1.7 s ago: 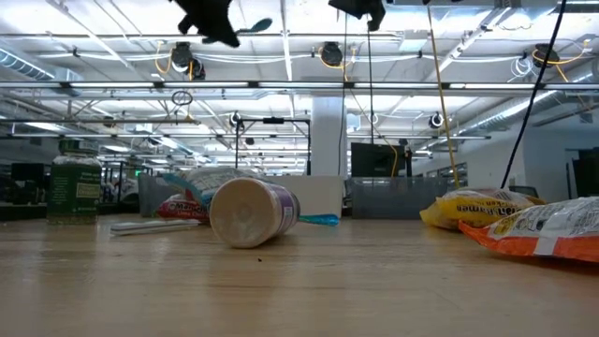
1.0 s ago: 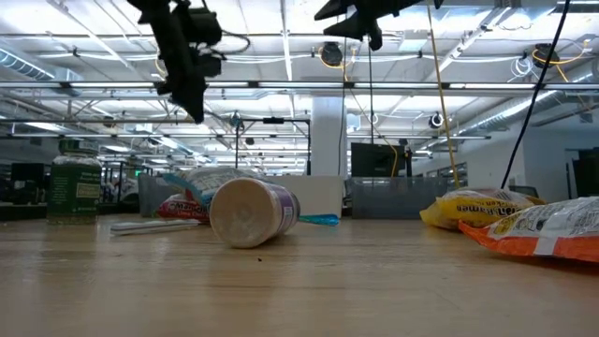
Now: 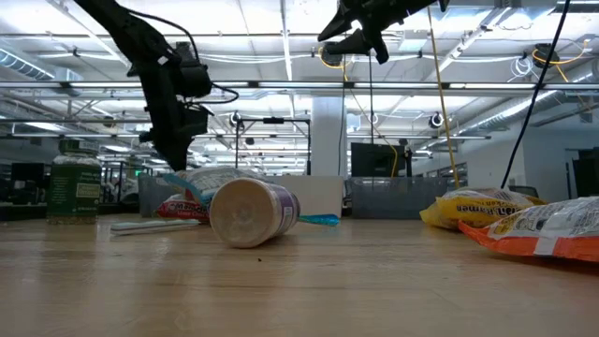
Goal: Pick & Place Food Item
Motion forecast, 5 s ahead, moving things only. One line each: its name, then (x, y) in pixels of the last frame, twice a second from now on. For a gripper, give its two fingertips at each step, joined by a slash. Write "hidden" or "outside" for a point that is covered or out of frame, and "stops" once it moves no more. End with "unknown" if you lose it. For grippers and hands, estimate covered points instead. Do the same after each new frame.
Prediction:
robot's left gripper: (184, 175)/(185, 175) (186, 191)/(187, 191) (185, 206)/(186, 207) (183, 212)/(183, 212) (182, 212)/(182, 212) (176, 209)/(181, 212) (213, 128)/(220, 122) (223, 63)/(225, 46) (248, 31)/(245, 4) outside outside
robot's right gripper: (318, 39)/(327, 51) (319, 40)/(327, 51) (319, 40)/(327, 51) (321, 43)/(329, 53) (322, 49)/(330, 59) (322, 62)/(330, 73) (320, 53)/(327, 64) (319, 62)/(327, 74) (330, 55)/(332, 73) outside outside

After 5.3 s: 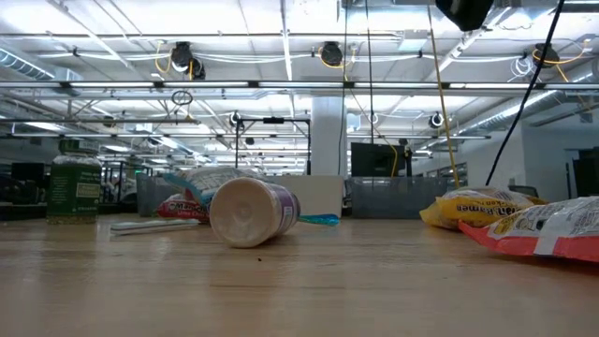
robot's left gripper: outside (273, 7)/outside (248, 76)/(260, 64) (239, 126)/(246, 117) (232, 159)/(238, 150) (237, 181)/(245, 174) (238, 181)/(246, 174) (241, 178)/(243, 177) (245, 175)/(246, 175) (248, 173)/(248, 172) (250, 175)/(256, 166)
robot's right gripper: outside outside (312, 25)/(315, 60) (312, 55)/(319, 88) (311, 62)/(318, 95) (313, 67)/(320, 98) stops

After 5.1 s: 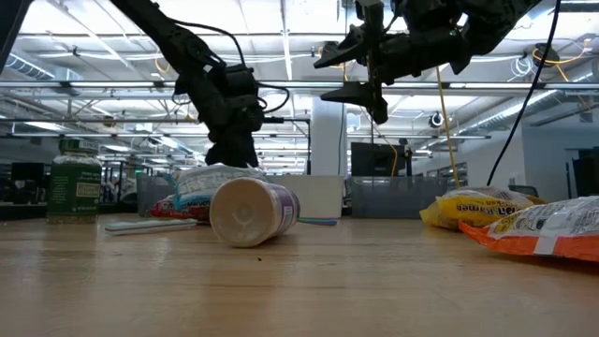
blue ramen packet: (237, 192) (237, 193) (241, 187) (284, 105) (299, 80) (302, 69) (304, 61) (302, 57) (302, 59) (308, 65) (320, 77)
white toothbrush: (151, 226) (151, 226) (151, 226) (164, 227) stops
robot's left gripper: (250, 176)/(256, 165) (250, 185)/(254, 176) (262, 156)/(262, 156) (280, 58)/(280, 58) (296, 28)/(296, 28) (303, 15)/(303, 15) (304, 14)/(304, 14) (304, 12)/(304, 12) (304, 10)/(304, 10) (301, 21)/(303, 11) (292, 41)/(297, 27)
robot's right gripper: (314, 67)/(320, 97) (320, 82)/(327, 111) (321, 82)/(327, 112) (316, 60)/(320, 90) (320, 3)/(323, 27) (324, 10)/(331, 28) (320, 28)/(324, 40) (321, 30)/(322, 33) (322, 32)/(322, 32) (322, 33)/(322, 33) (331, 51)/(331, 51)

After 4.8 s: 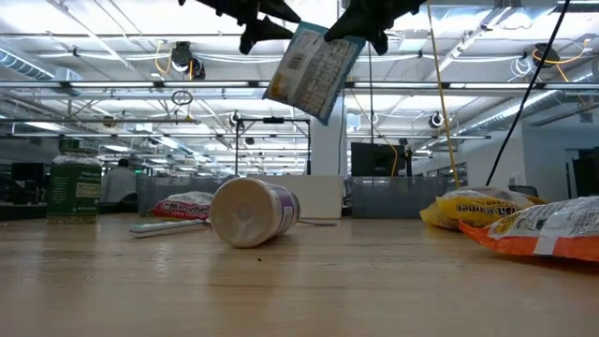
blue ramen packet: (314, 72) (328, 85) (343, 97) (360, 109) (393, 111) (404, 119) (417, 139) (421, 154) (427, 159) (431, 162) (430, 168)
robot's left gripper: (295, 37)/(300, 21) (289, 46)/(294, 31) (275, 67)/(281, 56) (263, 78)/(272, 70) (248, 84)/(257, 79) (245, 80)/(253, 75) stops
robot's right gripper: (325, 40)/(325, 40) (337, 58)/(337, 58) (350, 69)/(350, 69) (365, 80)/(365, 80) (393, 86)/(393, 86) (409, 90)/(409, 90) (413, 114)/(413, 114) (420, 124)/(420, 124) (426, 130)/(426, 130) (430, 133)/(430, 133) (433, 141)/(433, 141)

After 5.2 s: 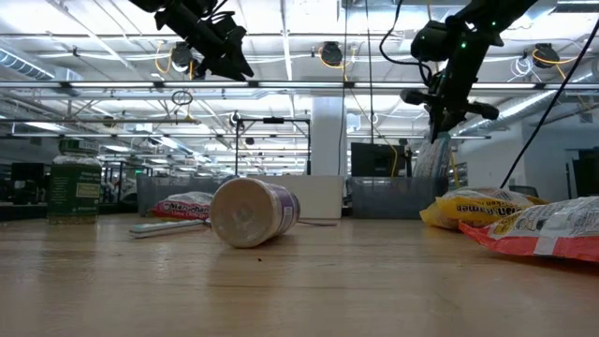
robot's left gripper: (246, 80)/(254, 75) (246, 80)/(254, 75) (246, 80)/(254, 75) (246, 80)/(254, 75) (247, 80)/(254, 75) (247, 80)/(254, 75) (246, 80)/(254, 75) (247, 80)/(254, 75) (250, 85)/(258, 75) (256, 70)/(262, 51) (204, 72)/(206, 52)
robot's right gripper: (431, 144)/(431, 144) (431, 152)/(431, 152) (432, 152)/(432, 152) (432, 152)/(432, 152) (432, 152)/(432, 152) (431, 152)/(434, 152) (432, 151)/(437, 152) (414, 121)/(420, 123) (355, 44)/(359, 53) (351, 51)/(352, 63) (373, 29)/(371, 42)

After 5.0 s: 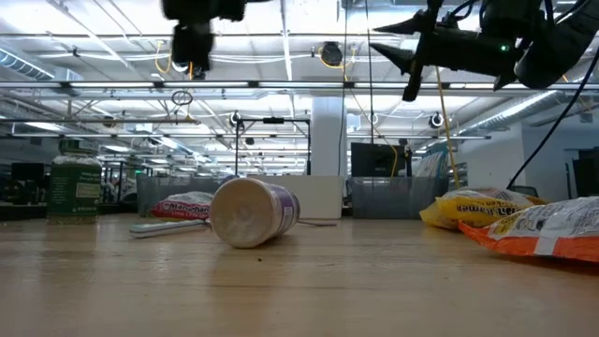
robot's left gripper: (204, 72)/(206, 52) (192, 24)/outside (174, 53)/(170, 20) (127, 108)/(129, 93) (99, 121)/(113, 114) (91, 85)/(106, 63) (64, 31)/outside outside outside outside outside
robot's right gripper: (373, 29)/(371, 42) outside outside outside/(324, 1) outside/(320, 6) outside/(323, 9) outside/(325, 17) (332, 11)/(332, 29) (328, 23)/(330, 40) outside/(342, 17) outside/(348, 6)

